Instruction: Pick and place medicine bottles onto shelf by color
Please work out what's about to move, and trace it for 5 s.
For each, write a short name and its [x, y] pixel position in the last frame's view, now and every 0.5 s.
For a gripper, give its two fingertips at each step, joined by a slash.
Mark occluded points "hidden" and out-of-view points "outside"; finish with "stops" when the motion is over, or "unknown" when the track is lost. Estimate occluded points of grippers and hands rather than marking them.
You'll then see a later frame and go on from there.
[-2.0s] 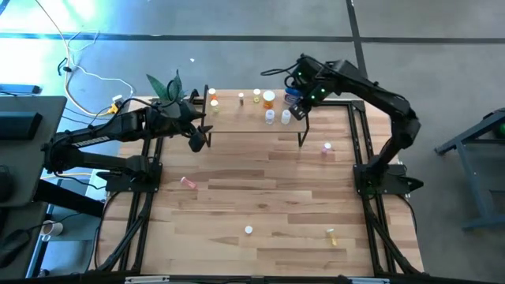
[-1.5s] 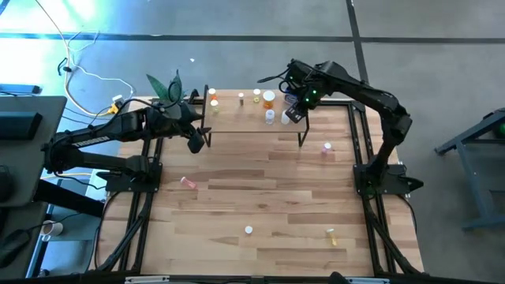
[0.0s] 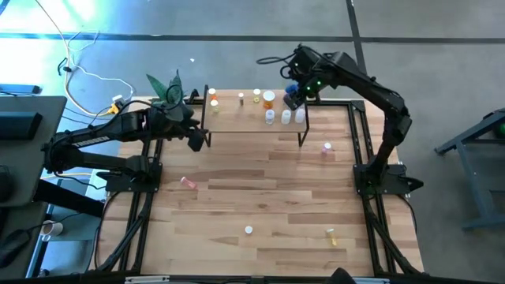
robot's left gripper: [200, 123]/[208, 131] [197, 134]/[205, 139] [192, 146]/[202, 146] [190, 163]/[202, 160] [185, 177]/[197, 173] [181, 186]/[193, 183] [183, 186]/[194, 182] [181, 187]/[192, 183] [181, 186]/[192, 182] [185, 186]/[191, 184] [195, 188]/[199, 188]
robot's right gripper: [292, 100]/[301, 94] [287, 88]/[296, 82] stops

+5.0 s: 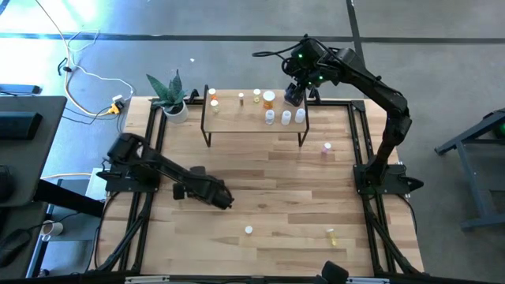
pink bottle with white cap: hidden hidden hidden [226, 134] [232, 129] [238, 125] [240, 120] [242, 115] [245, 110] [247, 103] hidden
robot's left gripper: [196, 188]/[200, 188] [213, 175]/[217, 176] [222, 149]/[225, 152] [225, 133]/[227, 138] [235, 130]/[236, 135] [240, 125]/[241, 130] [241, 120]/[243, 126] [241, 119]/[242, 125] [235, 112]/[241, 125] [224, 95]/[232, 105] [222, 90]/[230, 100]
robot's right gripper: [288, 90]/[294, 80] [281, 105]/[285, 96] [265, 120]/[268, 111] [248, 131]/[248, 120] [238, 131]/[238, 118] [236, 125]/[237, 112] [238, 124]/[239, 117] [238, 123]/[239, 117] [242, 113]/[244, 107] [244, 102]/[246, 97] [246, 110]/[247, 106]

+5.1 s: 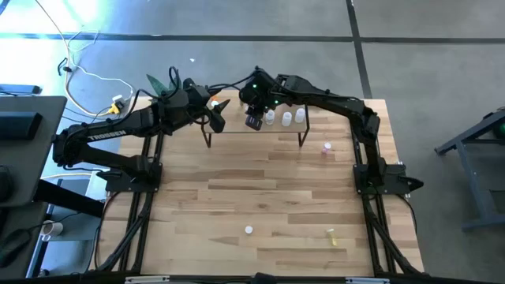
robot's right gripper: [246, 112]/[248, 107] [251, 114]/[252, 110] [252, 115]/[254, 111] [252, 116]/[256, 108] [257, 105]/[261, 96] [284, 108]/[289, 99] [318, 111]/[326, 107] [326, 128]/[335, 127] [327, 139]/[335, 140] [326, 142]/[334, 143] [324, 143]/[332, 144]

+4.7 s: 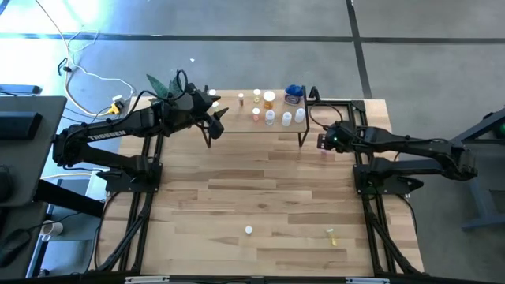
robot's right gripper: [324, 142]/[332, 144] [324, 142]/[332, 144] [321, 144]/[330, 145] [322, 145]/[329, 146] [325, 147]/[329, 147] [329, 139]/[334, 140] [326, 111]/[331, 111] [315, 90]/[320, 90] [290, 95]/[295, 94] [280, 104]/[284, 103] [278, 109]/[282, 107]

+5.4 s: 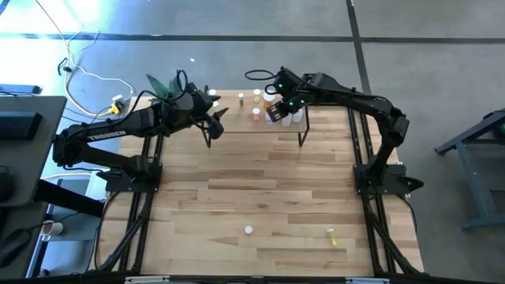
robot's left gripper: [221, 97]/[228, 108] [221, 97]/[228, 108] [221, 97]/[228, 108] [219, 103]/[226, 113] [223, 115]/[229, 126] [224, 126]/[229, 138] [225, 138]/[229, 150] [225, 154]/[228, 166] [224, 163]/[226, 175] stops
robot's right gripper: [278, 111]/[282, 109] [277, 113]/[283, 110] [276, 109]/[283, 105] [280, 105]/[287, 100] [294, 123]/[302, 117] [306, 140]/[314, 134] [305, 153]/[313, 146] [316, 180]/[323, 174] [323, 211]/[330, 207] [331, 232]/[339, 230] [330, 242]/[338, 239]

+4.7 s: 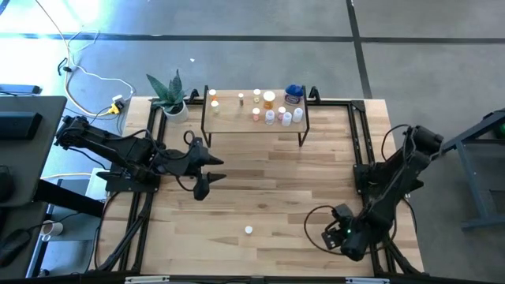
yellow bottle with white cap: hidden hidden hidden hidden [279, 213] [256, 185] [246, 165] [241, 150] [237, 137] [236, 131] [236, 130]
robot's left gripper: [224, 164]/[226, 176] [224, 164]/[226, 176] [224, 165]/[226, 177] [224, 169]/[227, 178] [224, 170]/[226, 180] [225, 169]/[226, 181] [233, 160]/[234, 172] [234, 138]/[237, 151] [238, 128]/[241, 140] [240, 124]/[242, 136] [241, 126]/[242, 132]
robot's right gripper: [332, 239]/[340, 236] [331, 242]/[339, 239] [332, 243]/[336, 241] [315, 245]/[319, 242] [280, 222]/[283, 219] [256, 191]/[258, 186] [242, 165]/[245, 160] [237, 150]/[240, 145] [237, 146]/[240, 141] [234, 139]/[237, 135] [235, 138]/[238, 133]

